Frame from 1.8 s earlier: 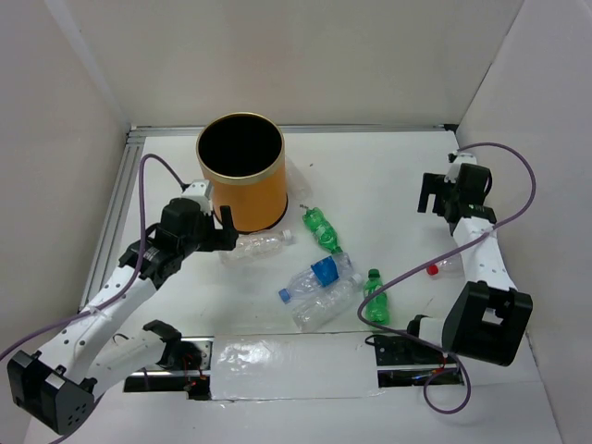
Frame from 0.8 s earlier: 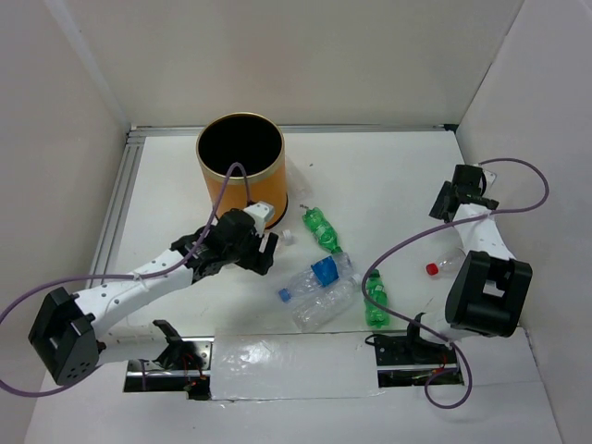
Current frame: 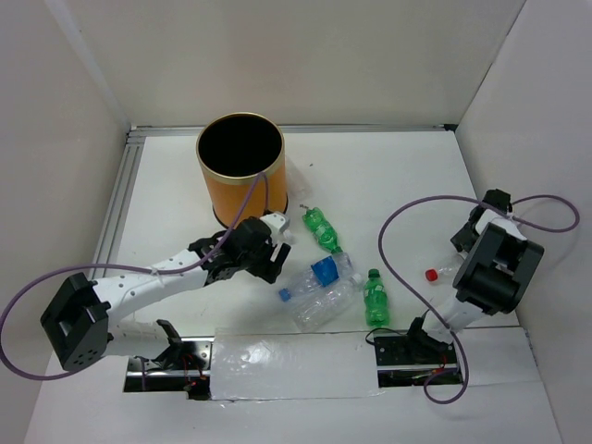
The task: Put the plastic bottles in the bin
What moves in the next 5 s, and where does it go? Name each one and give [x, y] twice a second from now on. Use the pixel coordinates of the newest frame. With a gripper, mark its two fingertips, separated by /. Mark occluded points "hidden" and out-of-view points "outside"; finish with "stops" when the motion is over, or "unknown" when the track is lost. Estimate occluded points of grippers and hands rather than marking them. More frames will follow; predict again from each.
clear bottle with red label and cap: [454, 266] [407, 245] [348, 128] [240, 119] [240, 154] [242, 159] [244, 161] [245, 163] [245, 163] hidden [245, 163]
small clear bottle with white cap: [255, 246] [255, 246] [255, 246] [255, 246] [255, 246] [268, 250] [282, 253] [293, 252] [284, 241] [267, 252] [273, 257]
green bottle: [322, 229] [322, 229] [322, 229] [322, 229] [322, 229] [323, 229] [324, 229] [330, 224] [337, 217] stops
robot's left gripper: [257, 256]/[280, 270] [260, 253]/[279, 264] [237, 247]/[262, 255] [210, 253]/[240, 249] [227, 235]/[252, 249] [246, 232]/[261, 249] [266, 252]/[276, 269] [280, 246]/[289, 261] [276, 235]/[286, 250] [280, 145]/[280, 145] [254, 238]/[274, 255]
robot's right gripper: [462, 253]/[484, 271] [398, 225]/[414, 228] [329, 127]/[336, 109] [223, 129]/[222, 108] [250, 127]/[254, 106] [334, 138]/[343, 121] [344, 172]/[352, 158] [349, 175]/[357, 161] [352, 182]/[359, 173] [355, 198]/[370, 186] [356, 202]/[371, 191]

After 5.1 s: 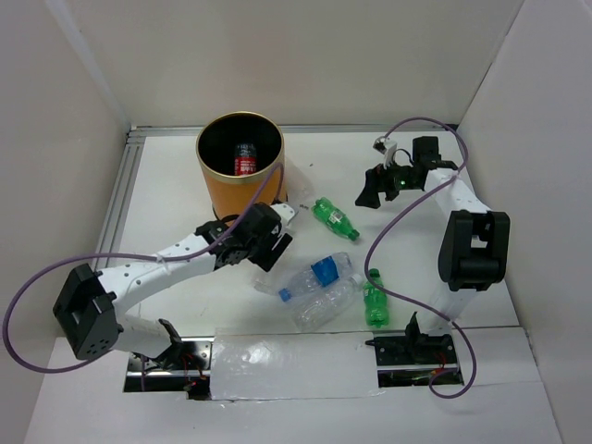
small clear bottle with white cap: [275, 257] [276, 257] [269, 182] [252, 113] hidden [226, 162] [226, 162] [227, 163] [223, 162] hidden hidden
green bottle: [335, 218] [335, 218] [335, 218] [335, 218] [334, 218] [330, 207] [279, 135] [246, 148] [258, 164] hidden hidden
clear bottle with blue label: [317, 276] [317, 276] [317, 276] [317, 276] [317, 276] [317, 276] [317, 276] [317, 276] [324, 268] [290, 183] [238, 103]
robot's left gripper: [253, 242]/[273, 258] [266, 256]/[285, 268] [279, 239]/[296, 251] [239, 118]/[264, 122] [209, 137]/[242, 138] [268, 191]/[271, 193] [271, 269]/[292, 287] [284, 273]/[306, 292] [320, 274]/[327, 281] [316, 212]/[316, 212] [228, 123]/[243, 124]
robot's right gripper: [356, 202]/[371, 191] [355, 210]/[370, 199] [351, 216]/[363, 203] [337, 225]/[349, 210] [331, 223]/[347, 207] [329, 222]/[340, 211] [286, 131]/[291, 110] [238, 157]/[243, 135] [329, 142]/[342, 127] [370, 209]/[387, 197] [356, 213]/[370, 201]

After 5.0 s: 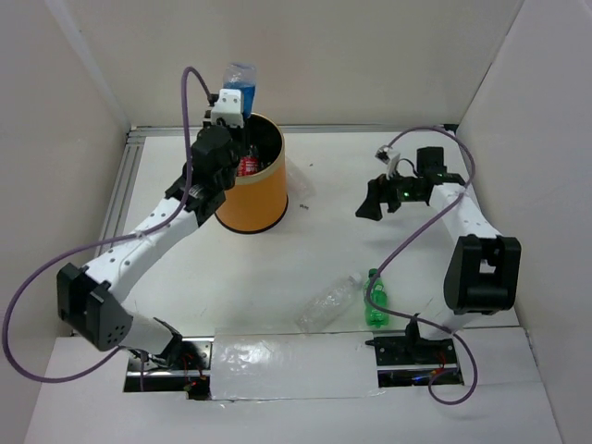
clear bottle with white cap: [294, 176] [294, 176] [296, 173] [319, 132] [240, 98] [232, 122] [232, 150] stops
large clear bottle with white cap: [327, 303] [327, 304] [328, 304] [329, 302] [328, 301] [332, 300] [335, 298] [298, 174] [241, 114] [251, 139] [248, 141]
robot's left gripper: [228, 123]/[244, 124] [217, 133]/[254, 139] [251, 255]/[278, 273] [289, 271]/[313, 293] [301, 288]/[321, 313] [293, 289]/[314, 313] [320, 299]/[330, 314] [301, 202]/[315, 210] [230, 128]/[252, 128] [229, 129]/[265, 133] [224, 173]/[261, 183]
robot's right gripper: [355, 213]/[370, 201] [306, 172]/[320, 162] [285, 183]/[301, 174] [319, 164]/[326, 161] [248, 109]/[251, 95] [230, 145]/[237, 123] [332, 141]/[346, 129] [369, 221]/[386, 213] [377, 260]/[394, 253] [368, 281]/[385, 274] [367, 291]/[380, 286]

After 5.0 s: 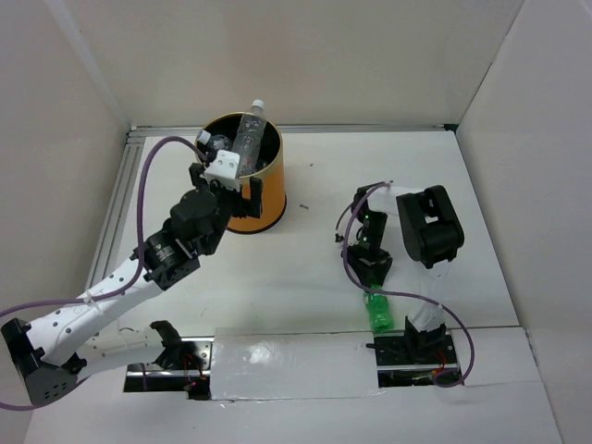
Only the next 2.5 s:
large clear bottle with white cap: [248, 141] [248, 141] [248, 141] [243, 139] [238, 139] [232, 138]
green bottle: [377, 305] [361, 249] [318, 113] [273, 121] [263, 143] [261, 139]
robot's left gripper: [225, 174]/[261, 183] [211, 197]/[247, 207] [219, 261]/[249, 268] [218, 266]/[247, 270] [219, 268]/[249, 271] [234, 260]/[263, 267]
robot's right gripper: [367, 291]/[380, 286] [349, 235]/[356, 229] [313, 100]/[322, 85] [268, 110]/[275, 97] [253, 149]/[266, 122] [343, 127]/[371, 111]

